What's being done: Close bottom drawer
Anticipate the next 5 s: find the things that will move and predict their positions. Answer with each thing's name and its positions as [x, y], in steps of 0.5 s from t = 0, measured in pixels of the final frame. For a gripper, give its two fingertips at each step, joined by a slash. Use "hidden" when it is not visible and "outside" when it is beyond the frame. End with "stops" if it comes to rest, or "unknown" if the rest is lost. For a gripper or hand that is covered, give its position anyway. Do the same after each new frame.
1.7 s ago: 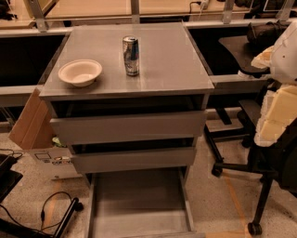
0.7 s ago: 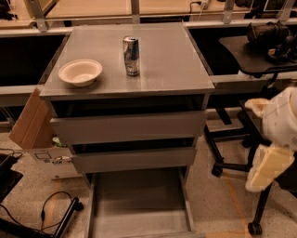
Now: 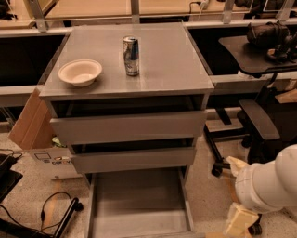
white gripper with yellow fingers: [228, 159]/[229, 233] [224, 164]/[223, 236] [215, 175]/[213, 236] [205, 192]/[202, 236] [197, 216]/[194, 236] [195, 222]/[191, 236] [192, 228]/[189, 236] [188, 233]/[185, 236] [179, 236]/[177, 236] [166, 236]/[165, 236] [153, 236]/[153, 236]

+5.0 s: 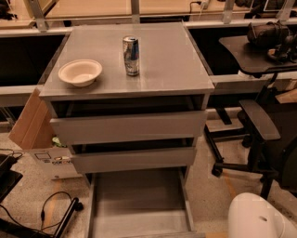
gray bottom drawer: [140, 208] [139, 203] [138, 202] [138, 200] [138, 194] [137, 188] [137, 185] [137, 184] [136, 181] stops
white gripper with yellow fingers: [153, 236]/[153, 236] [147, 236]/[147, 236] [142, 236]/[142, 236] [139, 234]/[139, 236] [141, 225]/[141, 228] [145, 211]/[145, 214] [144, 201]/[144, 203] [139, 198]/[139, 200] [139, 192]/[139, 194] [142, 189]/[142, 192] [151, 188]/[151, 191]

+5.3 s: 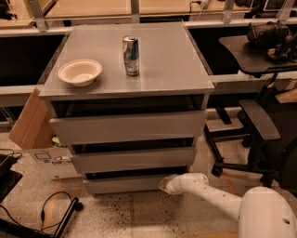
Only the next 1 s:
white gripper with yellow fingers: [160, 184]/[159, 188] [163, 183]/[162, 190] [172, 181]/[172, 195]

